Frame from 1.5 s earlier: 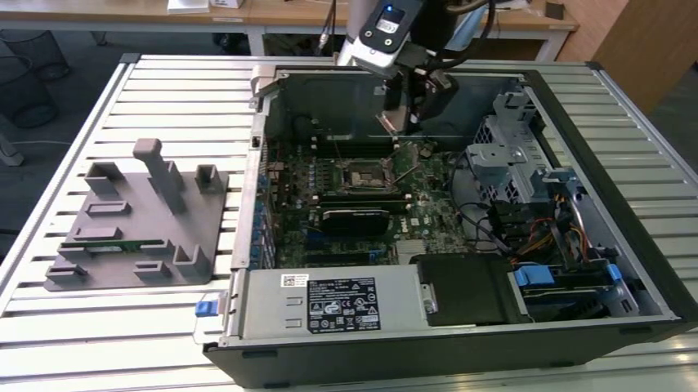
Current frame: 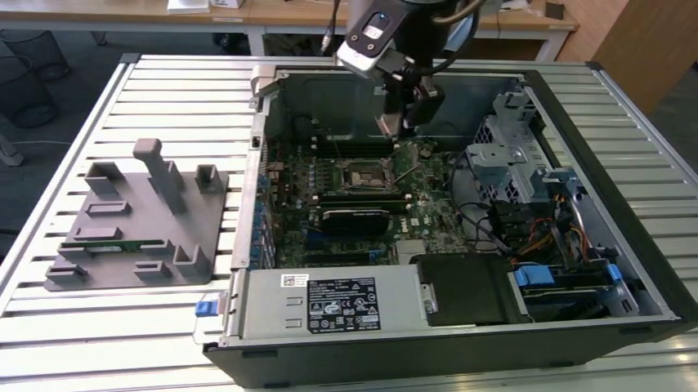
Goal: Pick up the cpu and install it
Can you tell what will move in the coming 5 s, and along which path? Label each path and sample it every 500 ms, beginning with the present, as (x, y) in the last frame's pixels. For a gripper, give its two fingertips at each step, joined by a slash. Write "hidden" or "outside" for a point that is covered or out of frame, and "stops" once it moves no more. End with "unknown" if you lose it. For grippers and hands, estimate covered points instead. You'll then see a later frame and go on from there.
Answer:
square silver CPU: (390, 125) (388, 126) (385, 128) (382, 129) (382, 131) (380, 131) (379, 132) (378, 133) (377, 134) stops
gripper: (402, 148)/(391, 127) (400, 150)/(391, 129) (393, 151)/(385, 130) (389, 152)/(382, 131) (387, 153)/(381, 132) (385, 153)/(380, 132) (383, 155)/(379, 134) (382, 156)/(377, 135) stops

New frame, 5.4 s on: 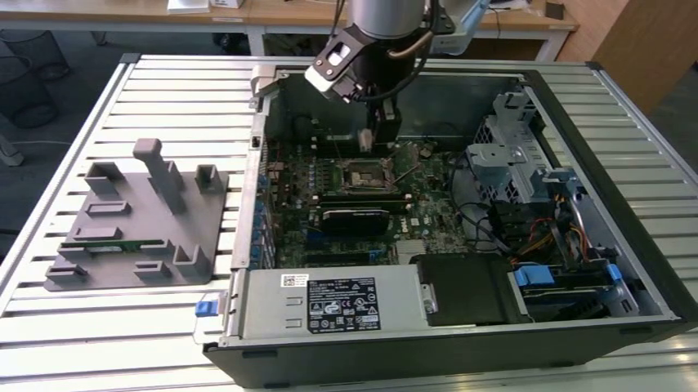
square silver CPU: (374, 140) (373, 144) (372, 147) (371, 150) (371, 152) (370, 155) (369, 158) (368, 161) (367, 166) stops
gripper: (378, 162)/(373, 141) (377, 165)/(372, 145) (376, 170)/(372, 149) (376, 173)/(371, 153) (376, 173)/(371, 153) (375, 176)/(371, 156) (373, 180)/(369, 160) (372, 184)/(368, 164) (371, 187)/(367, 167) stops

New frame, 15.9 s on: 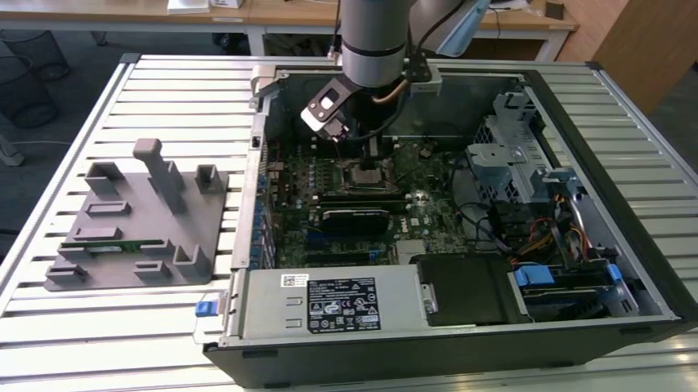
gripper: (367, 177)/(367, 177) (367, 176)/(367, 176) (367, 175)/(367, 175) (367, 174)/(367, 174) (367, 173)/(367, 173) (367, 172)/(367, 171) (368, 164)/(368, 164) stops

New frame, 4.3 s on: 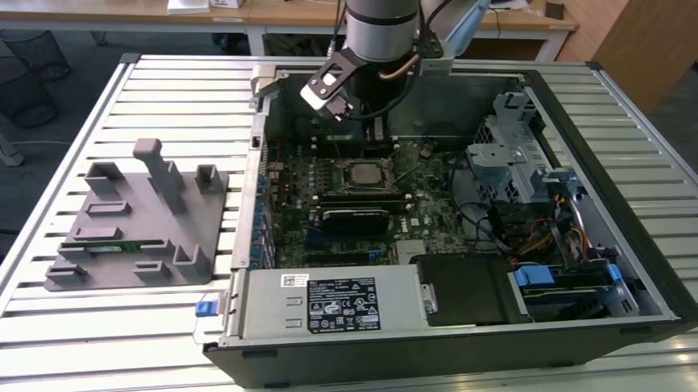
gripper: (370, 166)/(369, 166) (373, 166)/(373, 165) (374, 160)/(374, 160) (374, 161)/(374, 161) (375, 164)/(375, 163) (384, 163)/(384, 163) (397, 163)/(397, 163) (404, 161)/(403, 160) (407, 158)/(407, 158) (415, 157)/(414, 157) (421, 156)/(421, 155)

